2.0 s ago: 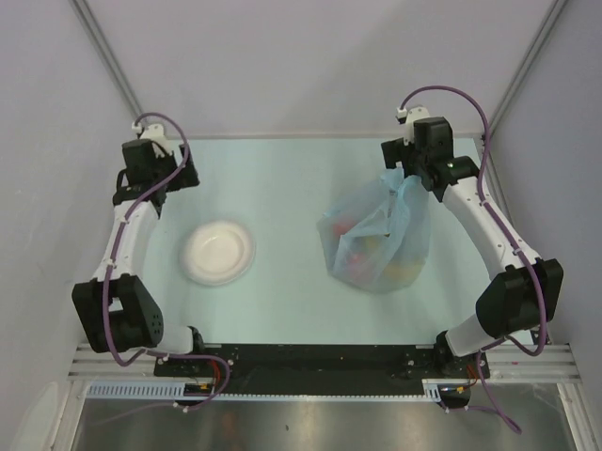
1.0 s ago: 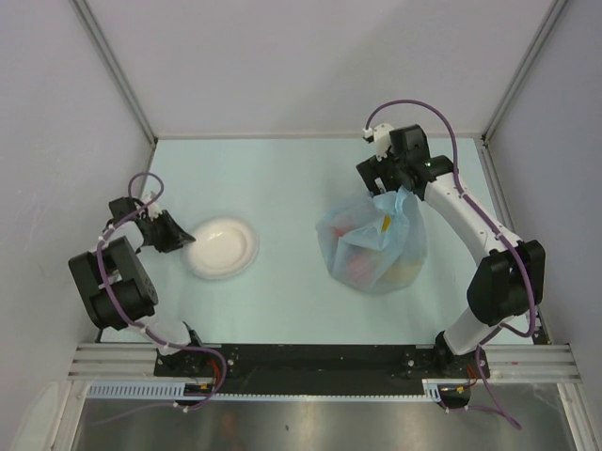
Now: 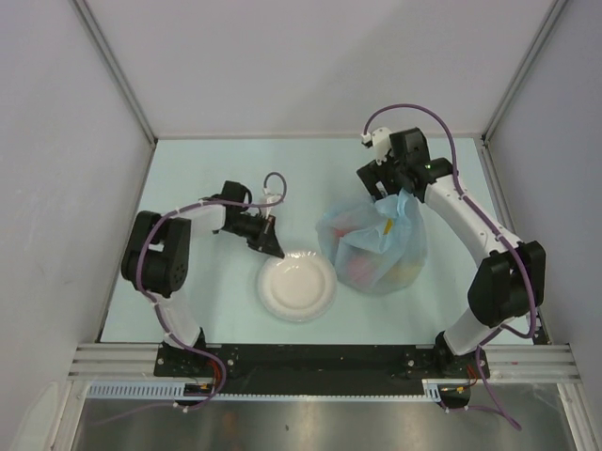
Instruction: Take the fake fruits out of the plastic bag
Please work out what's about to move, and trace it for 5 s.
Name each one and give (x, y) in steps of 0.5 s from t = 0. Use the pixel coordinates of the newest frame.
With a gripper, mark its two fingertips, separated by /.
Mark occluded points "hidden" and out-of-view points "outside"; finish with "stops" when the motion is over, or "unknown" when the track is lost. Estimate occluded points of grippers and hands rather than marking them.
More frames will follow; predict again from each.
light blue plastic bag: (375, 241) (377, 236) (377, 236) (377, 236) (378, 233) (351, 153) (316, 101) (323, 170) (325, 190) (329, 191) (329, 192)
red apple: (358, 266) (358, 266) (358, 266) (358, 266) (358, 266) (346, 205) hidden (325, 212) (317, 212) (312, 213) hidden
yellow banana bunch: (396, 257) (396, 257) (396, 257) (396, 257) (396, 257) (376, 203) (332, 103) (345, 166) hidden hidden hidden
orange persimmon: (343, 228) (343, 228) (343, 228) (343, 228) (343, 228) (315, 186) (266, 114) hidden hidden hidden hidden
robot's left gripper: (282, 256)/(282, 256) (278, 199)/(294, 212) (349, 129)/(358, 157) (387, 166)/(390, 196) (387, 185)/(388, 187) (338, 90)/(338, 90) (292, 70)/(292, 70) (270, 185)/(288, 200) (272, 209)/(284, 226) (293, 238)/(301, 259) (309, 235)/(311, 237)
robot's right gripper: (374, 195)/(400, 177) (425, 148)/(460, 142) (421, 175)/(457, 161) (413, 202)/(444, 191) (390, 205)/(404, 201) (402, 109)/(402, 109) (380, 108)/(380, 108) (371, 209)/(371, 209) (365, 206)/(386, 198) (372, 182)/(395, 168) (350, 206)/(365, 196)

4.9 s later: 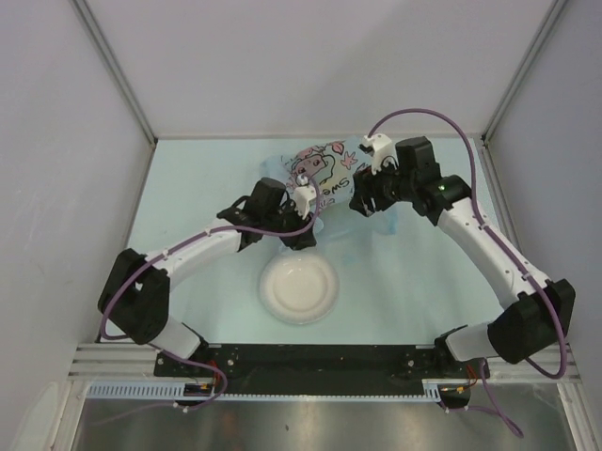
red apple: hidden (307, 211) (306, 209) (306, 207) (305, 207) (302, 205) (312, 211) (319, 239) (300, 268) (288, 285) (292, 282)
robot's left gripper: (309, 236)/(315, 243) (293, 212)/(293, 212) (295, 200)/(295, 200) (289, 198)/(289, 198) (285, 200)/(285, 200) (286, 201)/(286, 201) (289, 198)/(289, 198) (291, 192)/(291, 192) (293, 191)/(293, 191) (290, 197)/(290, 197) (282, 191)/(282, 191)
robot's right gripper: (351, 205)/(367, 194) (323, 225)/(330, 216) (307, 229)/(327, 213) (298, 211)/(319, 200) (299, 200)/(320, 192) (298, 213)/(313, 206) (310, 214)/(323, 198) (327, 253)/(327, 229) (308, 280)/(299, 257) (295, 295)/(284, 273) (299, 302)/(283, 273)

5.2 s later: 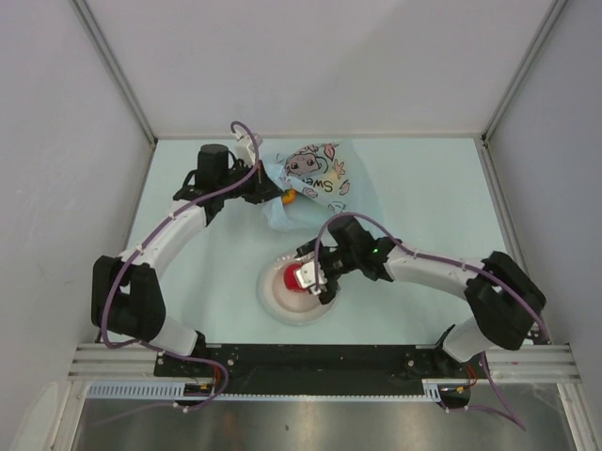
light blue plastic bag: (323, 190) (322, 195) (325, 195) (325, 193) (323, 191) (320, 188) (321, 188) (324, 192) (325, 191) (324, 175) (320, 170)
red apple: (296, 277) (310, 283) (303, 282) (306, 282) (299, 275) stops
robot's left gripper: (282, 191)/(282, 191) (288, 188)/(288, 188) (293, 179)/(293, 179) (295, 191)/(295, 191) (296, 190)/(296, 190) (296, 190)/(296, 190) (297, 186)/(297, 186) (299, 184)/(299, 184) (300, 178)/(300, 178) (298, 185)/(298, 185) (299, 190)/(299, 190)
robot's right gripper: (309, 290)/(294, 259) (318, 242)/(317, 224) (302, 205)/(307, 194) (327, 199)/(336, 190) (323, 200)/(333, 188) (346, 138)/(351, 132) (317, 155)/(331, 132) (313, 195)/(313, 195) (319, 196)/(319, 196) (321, 179)/(336, 172) (327, 169)/(347, 168)

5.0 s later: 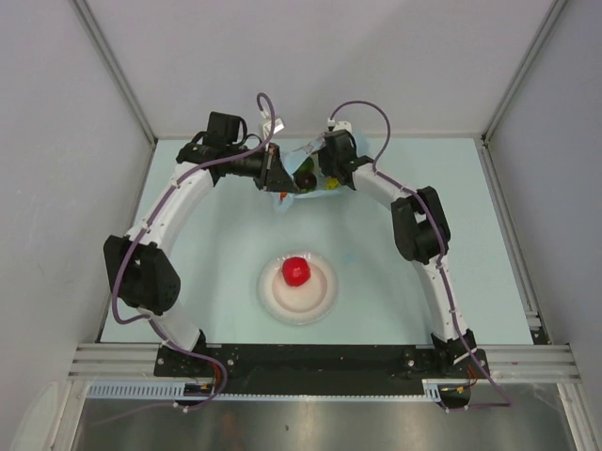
light blue plastic bag: (320, 170) (317, 178) (319, 176) (322, 176) (326, 178) (329, 179) (330, 179) (330, 179) (329, 181) (326, 187) (316, 192)
red apple: (295, 272) (295, 272) (295, 272) (295, 272) (295, 272) (297, 280) (305, 290) stops
yellow banana bunch: (330, 177) (330, 174) (341, 183) (324, 239) (300, 245) (288, 260) (287, 267) (290, 271) (293, 274) stops
robot's left gripper: (299, 190)/(299, 190) (301, 187)/(301, 187) (305, 170)/(305, 170) (305, 169)/(305, 169) (297, 165)/(297, 165) (289, 167)/(289, 167) (284, 172)/(284, 172) (284, 175)/(284, 175) (282, 188)/(282, 188) (275, 213)/(275, 213) (268, 222)/(268, 222)
robot's right gripper: (327, 169)/(347, 168) (340, 179)/(348, 177) (350, 187)/(358, 181) (328, 236)/(331, 228) (302, 242)/(305, 233) (293, 257)/(293, 247) (288, 263)/(289, 251) (297, 257)/(299, 229) (318, 195)/(326, 183) (302, 212)/(306, 206) (287, 195)/(302, 178)

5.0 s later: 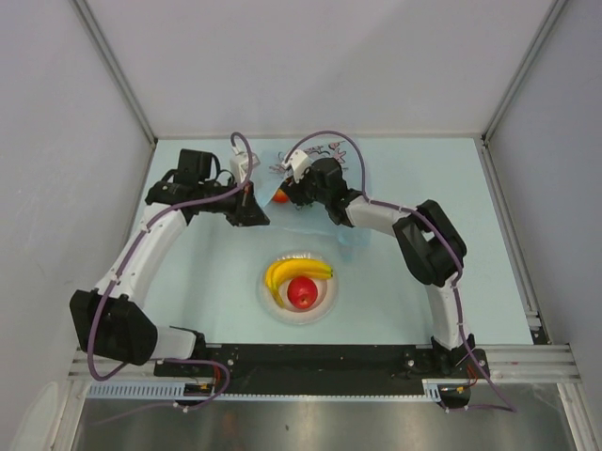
light blue plastic bag: (316, 192) (324, 189) (365, 183) (357, 191) (353, 190) (349, 193) (354, 193) (364, 195) (370, 197) stops
orange persimmon: (281, 195) (285, 193) (336, 196) (339, 207) (337, 211) (336, 213) (341, 211) (346, 227) (334, 281) (323, 284) (320, 280)
green lime: hidden (301, 181) (342, 187) (345, 189) (344, 189) hidden hidden (342, 198) hidden hidden hidden
dark purple mangosteen: hidden (320, 184) (355, 185) hidden hidden hidden hidden hidden hidden hidden hidden
robot's left gripper: (269, 221)/(269, 221) (280, 202)/(280, 202) (304, 187)/(304, 187) (300, 209)/(300, 209) (296, 216)/(296, 216) (294, 218)/(294, 218) (296, 215)/(296, 215) (303, 202)/(303, 202) (304, 209)/(304, 209) (302, 217)/(302, 217) (301, 216)/(301, 216)
robot's right gripper: (287, 194)/(302, 177) (342, 199)/(362, 185) (431, 202)/(458, 196) (358, 221)/(375, 208) (341, 195)/(358, 186) (327, 223)/(347, 210) (338, 206)/(355, 191) (352, 262)/(353, 235) (340, 294)/(330, 268) (332, 293)/(320, 268) (324, 286)/(313, 262)

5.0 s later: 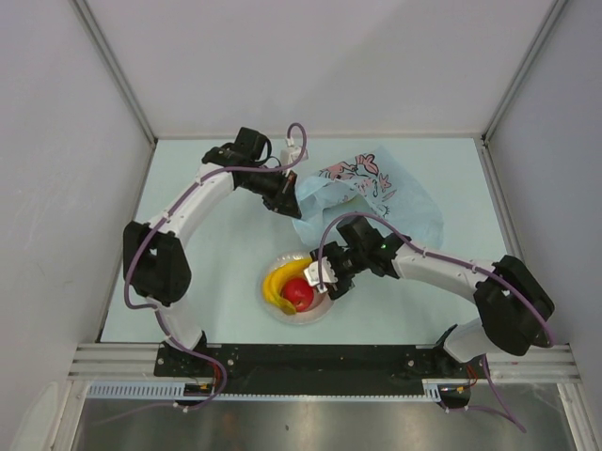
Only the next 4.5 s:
light blue plastic bag: (370, 200) (370, 200) (367, 200) (367, 200) (367, 200) (365, 195) (362, 196) (355, 190) (355, 187) (356, 185)
red apple: (297, 294) (297, 294) (297, 294) (288, 291) stops
green lime: hidden hidden hidden hidden hidden hidden hidden (343, 189) (347, 182) (352, 172)
robot's left gripper: (301, 216)/(301, 216) (301, 216)/(301, 216) (299, 214)/(299, 214) (298, 215)/(298, 215) (299, 215)/(299, 215) (307, 200)/(307, 200) (289, 216)/(289, 216) (282, 197)/(282, 197) (291, 184)/(291, 184) (295, 189)/(295, 189)
robot's right gripper: (325, 287)/(313, 263) (326, 289)/(311, 259) (335, 285)/(324, 253) (325, 286)/(319, 270) (333, 281)/(328, 256) (348, 208)/(356, 196) (362, 222)/(375, 215) (345, 204)/(362, 196) (336, 190)/(362, 180) (345, 184)/(362, 177)

